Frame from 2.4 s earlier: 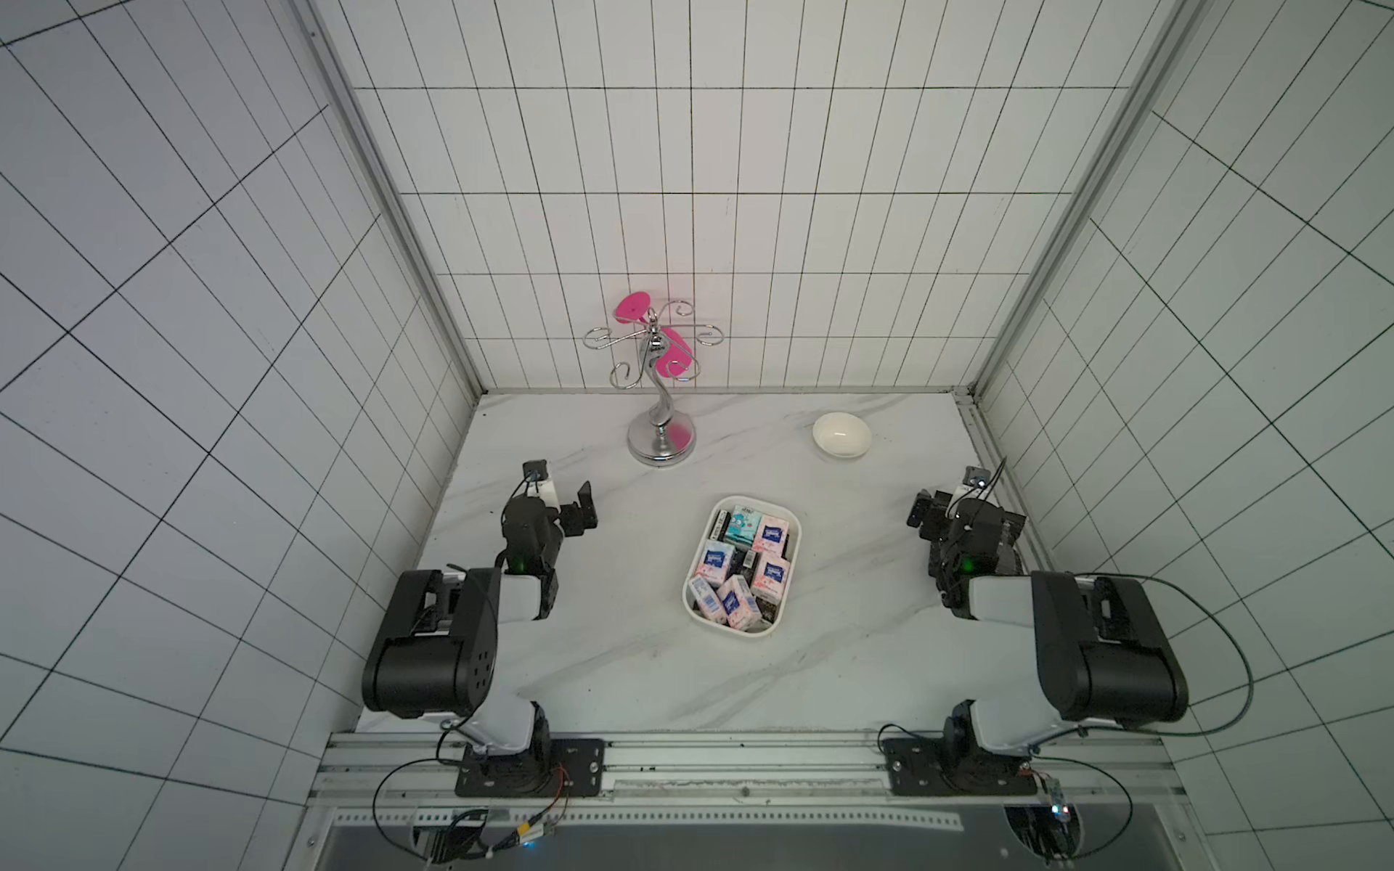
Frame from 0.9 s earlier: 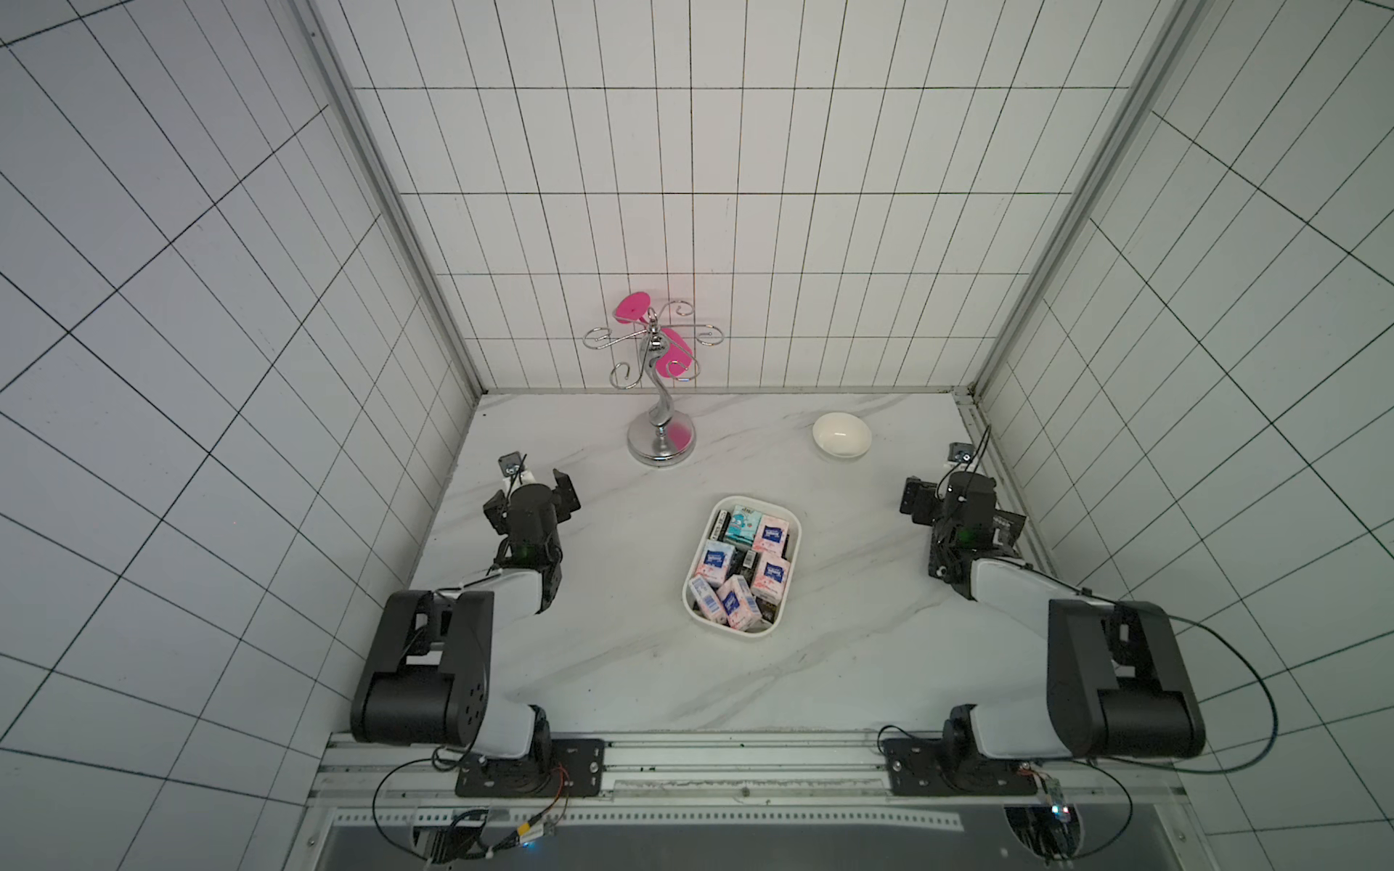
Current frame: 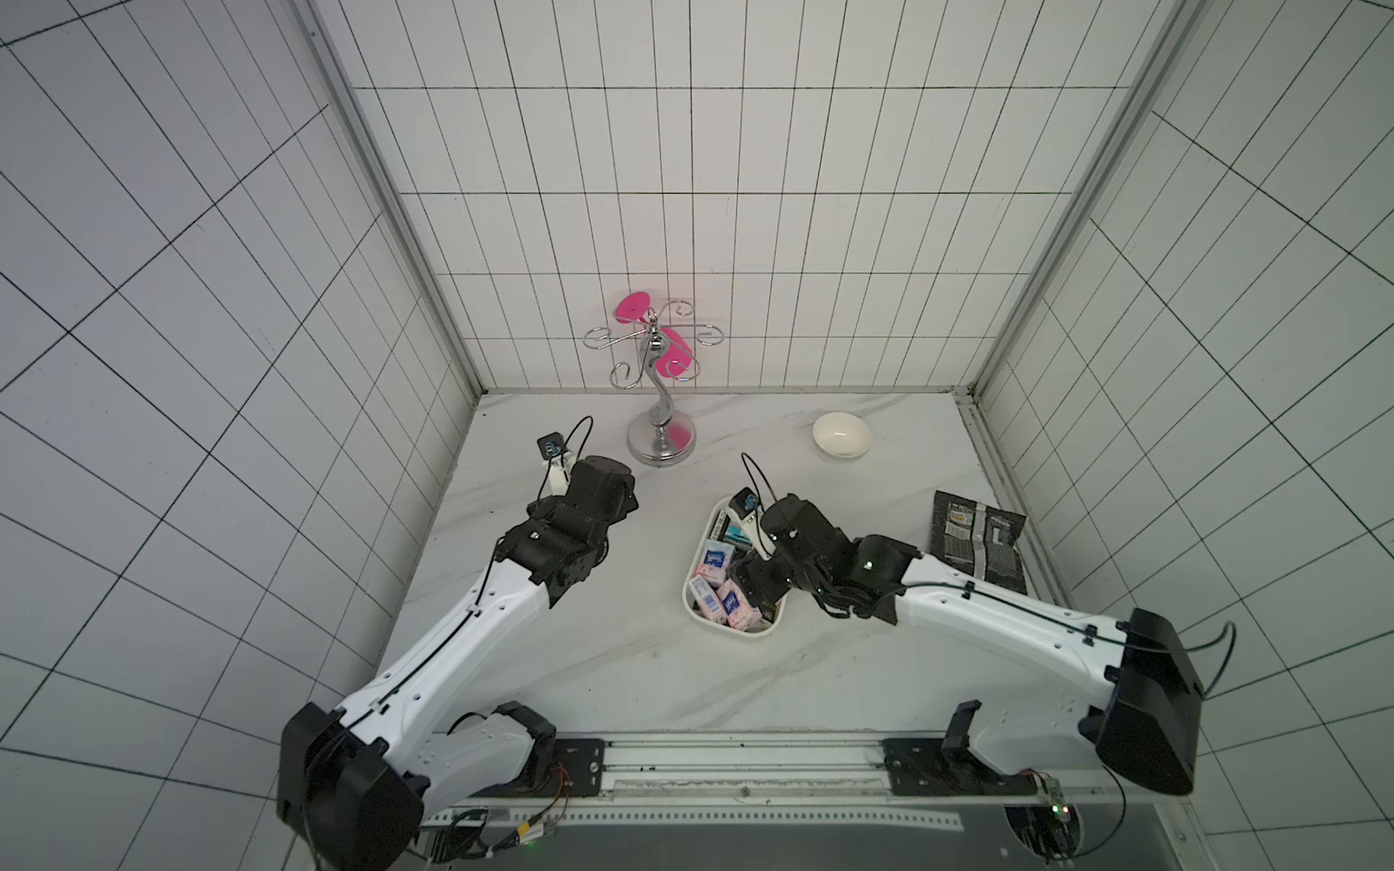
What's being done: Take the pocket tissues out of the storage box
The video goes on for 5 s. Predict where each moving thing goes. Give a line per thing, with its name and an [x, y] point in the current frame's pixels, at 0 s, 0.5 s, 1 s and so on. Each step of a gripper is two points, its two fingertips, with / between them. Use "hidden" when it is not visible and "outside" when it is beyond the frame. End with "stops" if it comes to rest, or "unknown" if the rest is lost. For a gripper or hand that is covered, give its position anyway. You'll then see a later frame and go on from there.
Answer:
pink and blue tissue pack: [706, 599] hidden hidden hidden hidden hidden hidden [826, 520] [810, 518] stops
robot's left gripper: [555, 500]/[611, 476] [531, 520]/[584, 489] [533, 521]/[586, 490] [536, 526]/[588, 493] [542, 527]/[593, 495] [552, 527]/[603, 497] [568, 520]/[618, 492] stops
robot's right gripper: [730, 569]/[766, 539] [706, 610]/[739, 580] [696, 603]/[724, 579] [696, 606]/[713, 591] [698, 589]/[708, 581] [787, 494]/[798, 491] [853, 521]/[863, 522] [803, 510]/[816, 512] [804, 509]/[827, 512] [808, 510]/[829, 512] [805, 513]/[815, 514]

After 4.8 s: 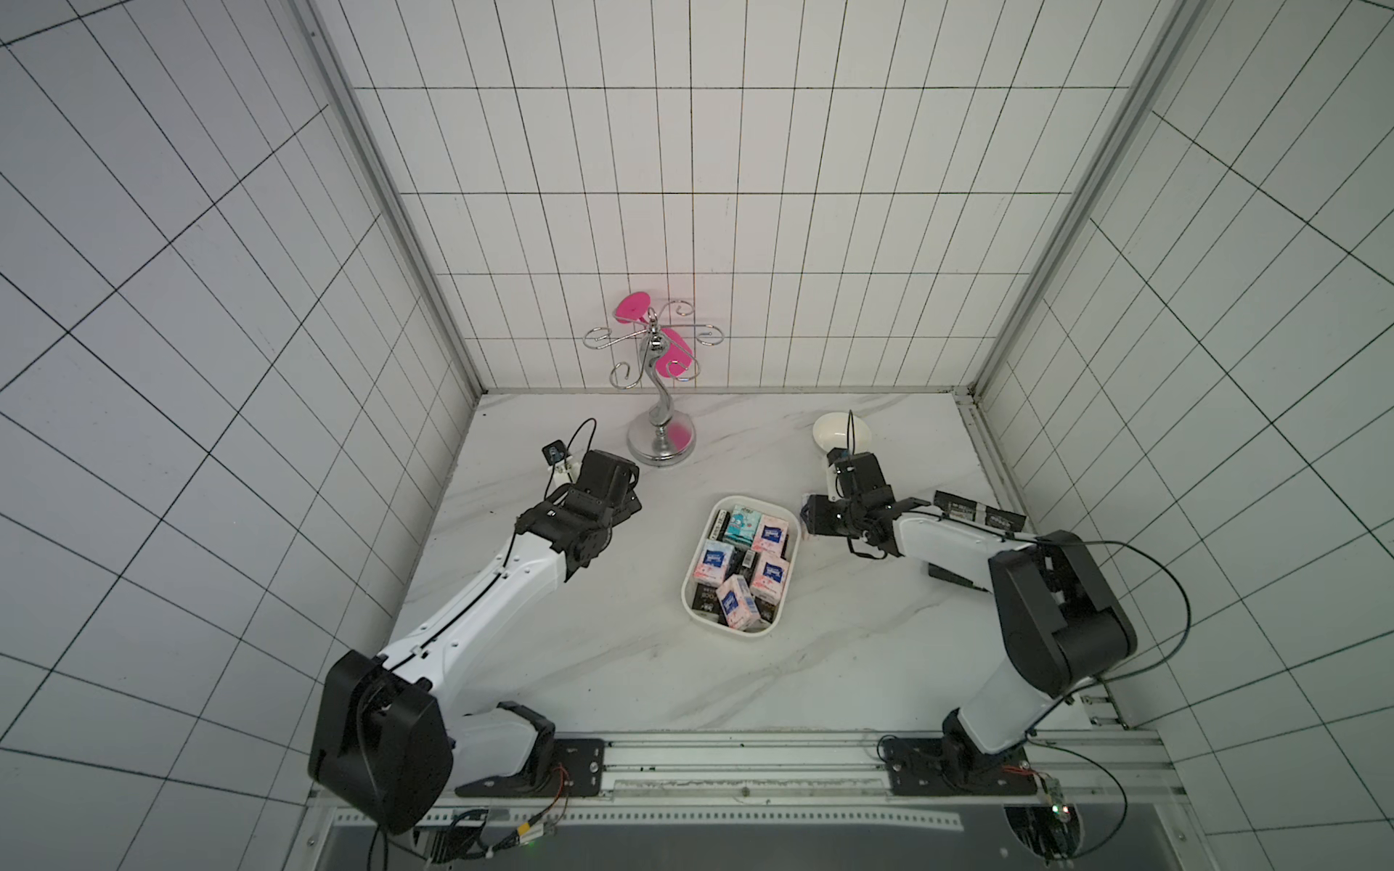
pink and blue tissue pack: [738, 603] [738, 603] [738, 603] [738, 603] [738, 603] [738, 603] [738, 603] [736, 606] [748, 583] [788, 522] [839, 500]
robot's right gripper: [802, 513]/[820, 514] [805, 499]/[813, 500] [805, 503]/[814, 507] [813, 509]/[833, 516] [789, 524]/[814, 521] [750, 573]/[775, 561] [729, 592]/[754, 579] [725, 597]/[744, 588] [727, 596]/[737, 591] [792, 511]/[801, 510] [845, 501]/[852, 505]

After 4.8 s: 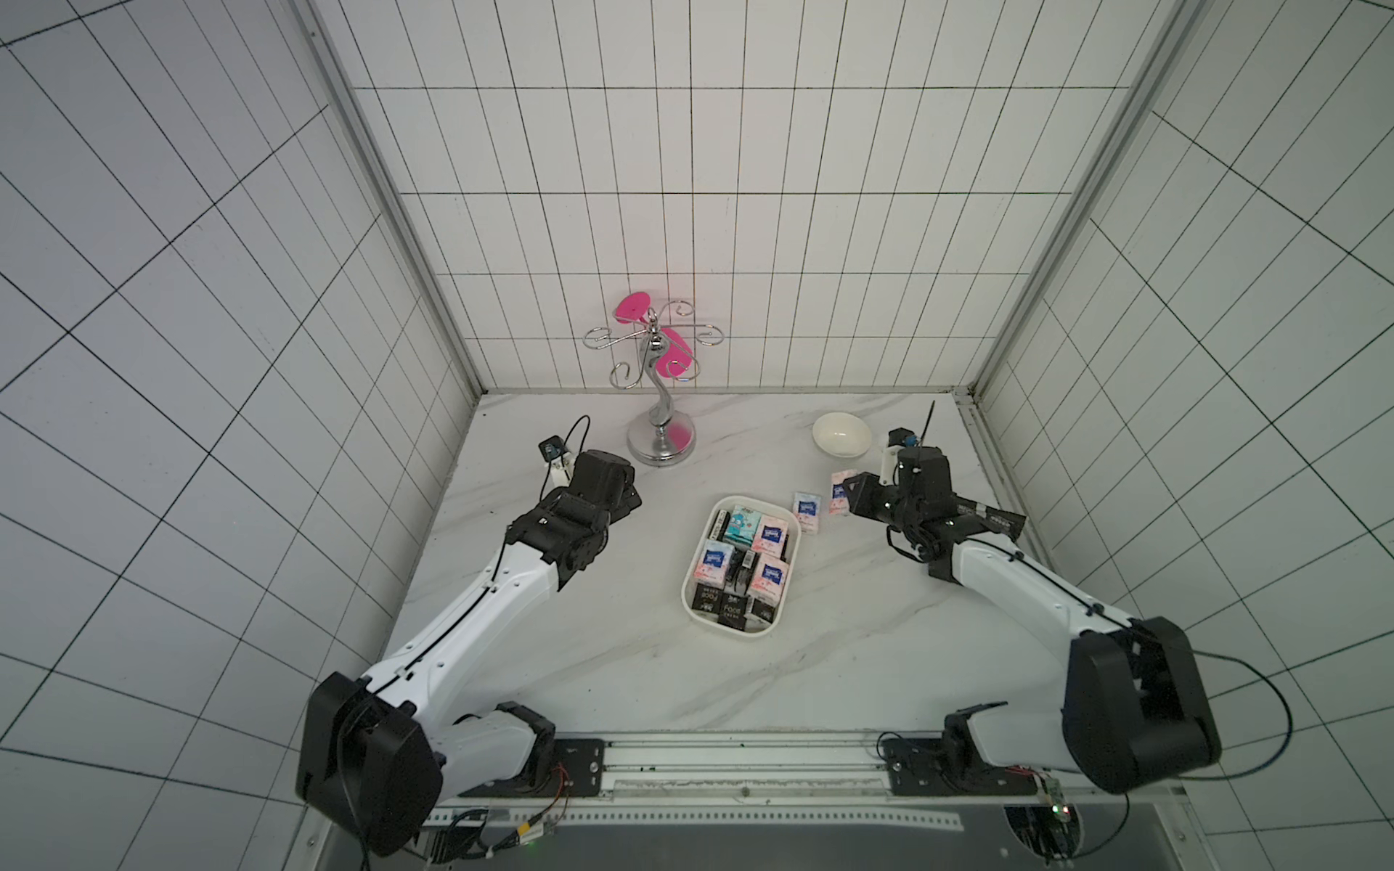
robot's right gripper: [843, 482]/[852, 485] [838, 501]/[845, 504] [834, 506]/[848, 513] [836, 501]/[852, 510] [833, 490]/[853, 496] [743, 536]/[767, 528] [714, 549]/[739, 545] [709, 555]/[735, 557] [703, 560]/[729, 565] [704, 560]/[713, 562] [711, 553]/[717, 554]

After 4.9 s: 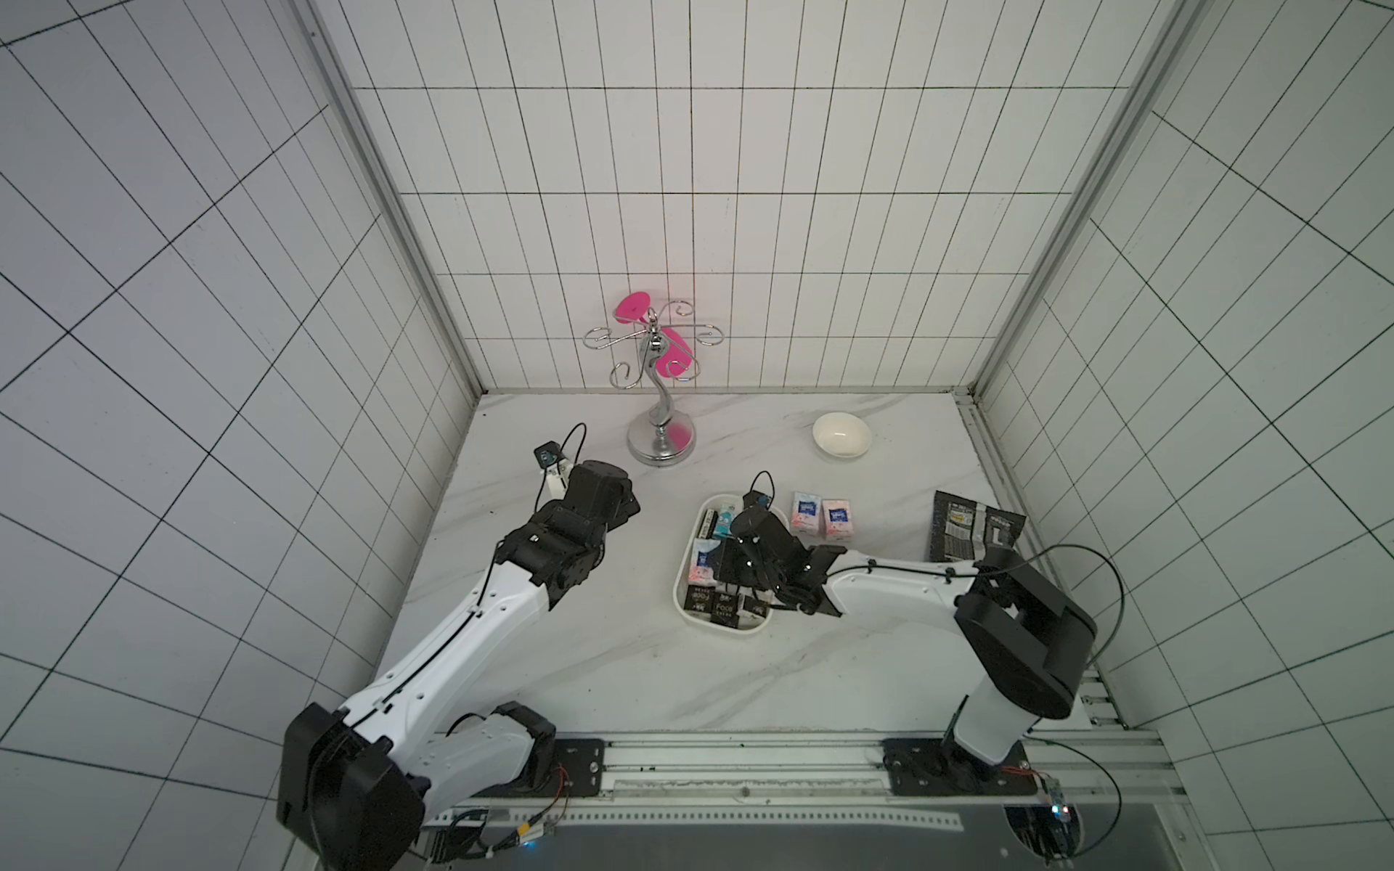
pink and blue tissue pack: [704, 562] [780, 544] [856, 526] [874, 521] [873, 520] [867, 520] [873, 523] [873, 523] hidden [873, 523] [873, 523]
robot's right gripper: [709, 556]/[715, 558] [784, 487]/[789, 489] [877, 512]/[883, 514] [880, 507]/[887, 509] [877, 509]/[884, 510] [869, 514]/[879, 516] [875, 511]/[894, 514] [795, 492]/[815, 488] [720, 530]/[739, 521] [698, 527]/[713, 523] [691, 523]/[706, 522]

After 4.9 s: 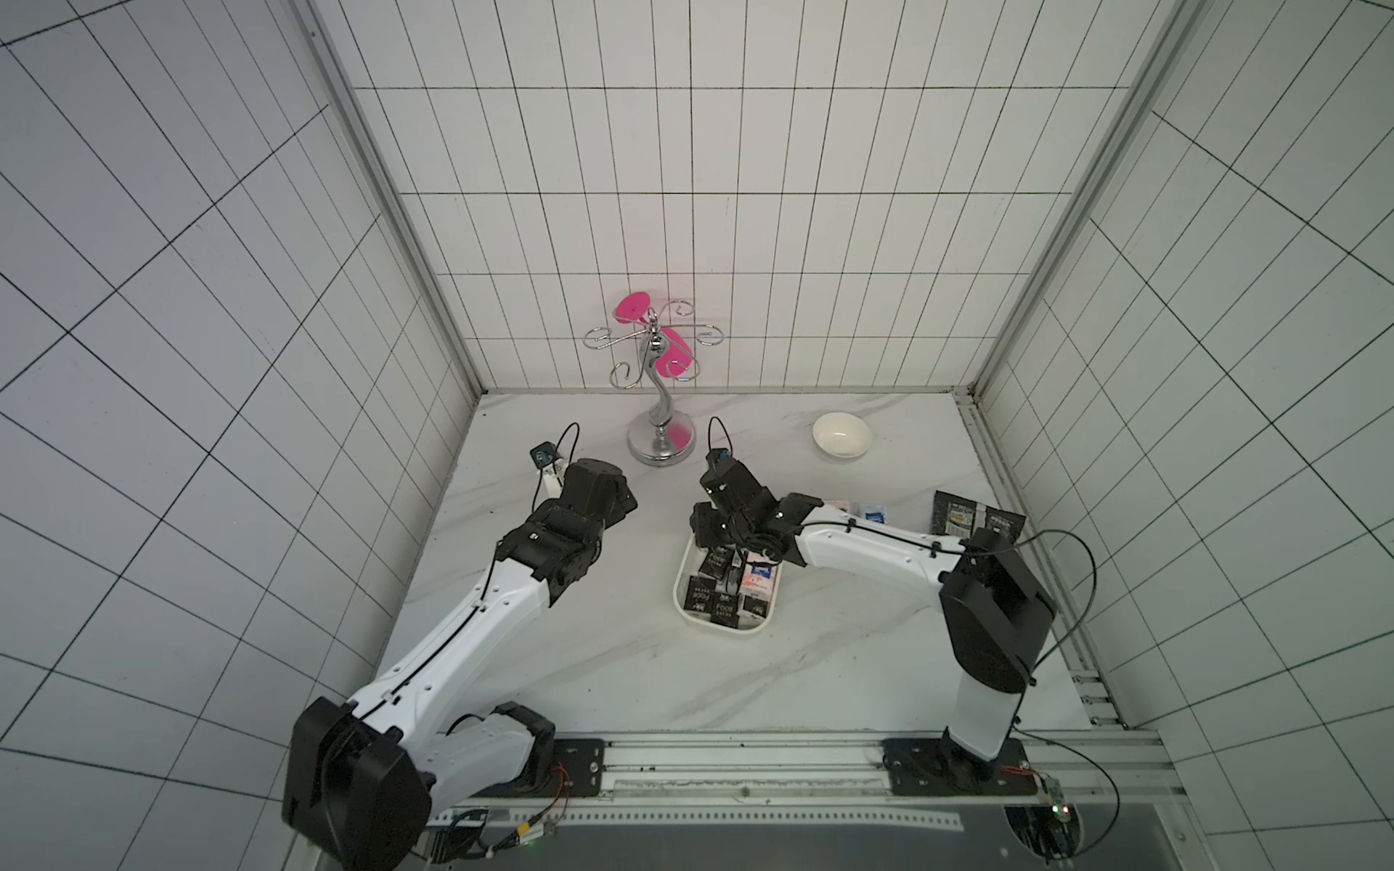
robot's right gripper: [691, 521]/[706, 519] [696, 534]/[709, 534] [698, 538]/[710, 538] [703, 536]/[706, 536] [711, 536]/[712, 536] [709, 532]/[716, 532] [705, 540]/[716, 540] [703, 540]/[708, 541] [704, 536]/[705, 536] [704, 523]/[704, 523] [746, 515]/[747, 515]

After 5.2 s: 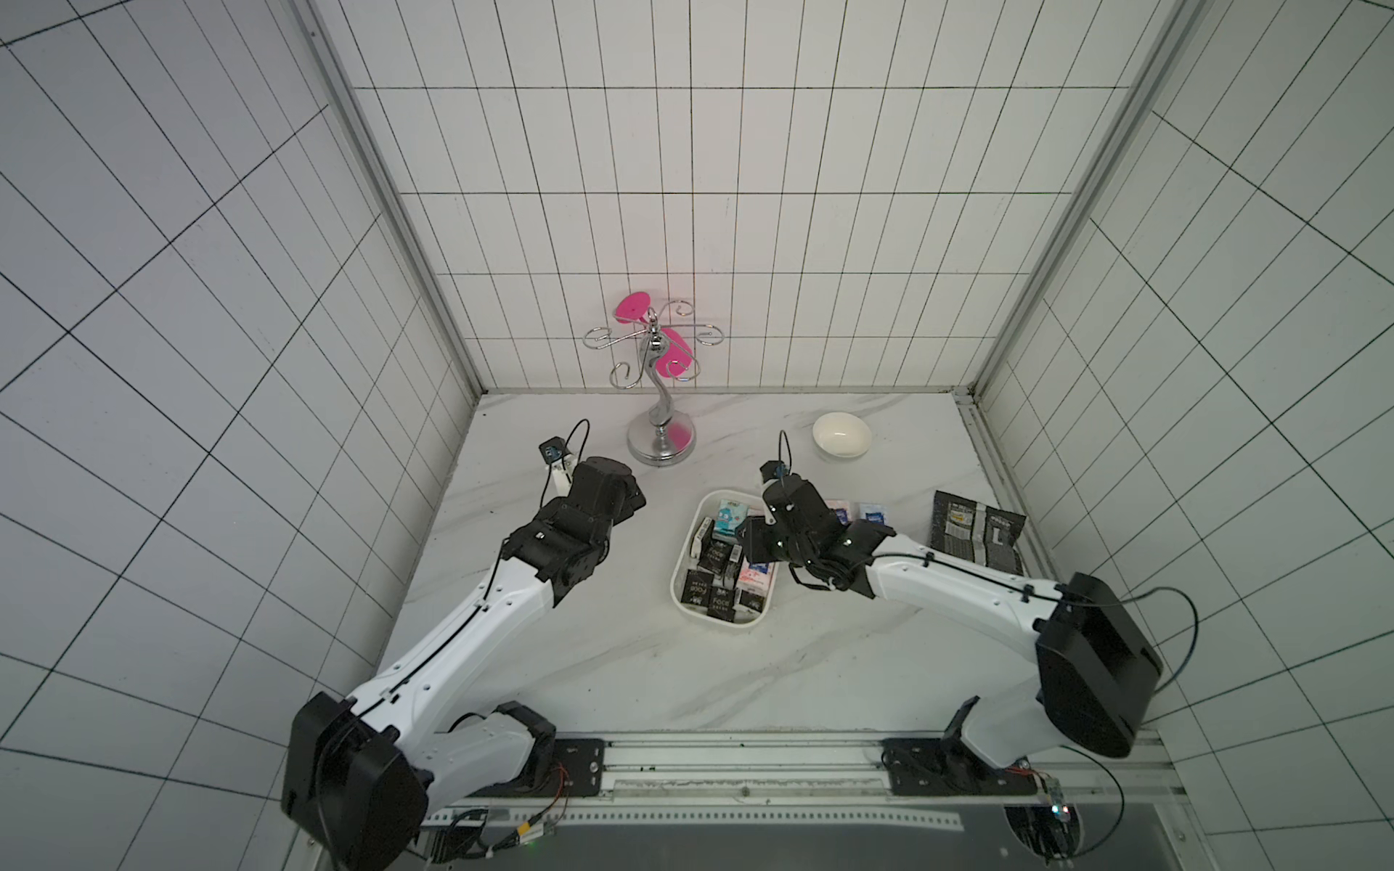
black tissue pack: [704, 538] [704, 538] hidden hidden hidden [704, 538] [709, 532] [763, 529] hidden hidden hidden
robot's right gripper: [735, 533]/[750, 532] [704, 544]/[725, 543] [688, 525]/[709, 530] [689, 525]/[709, 533] [692, 532]/[710, 540] [697, 543]/[702, 545] [697, 541]/[700, 542] [750, 535]/[754, 537] [829, 571]/[833, 573] [837, 595]/[843, 596] [811, 584]/[828, 586]

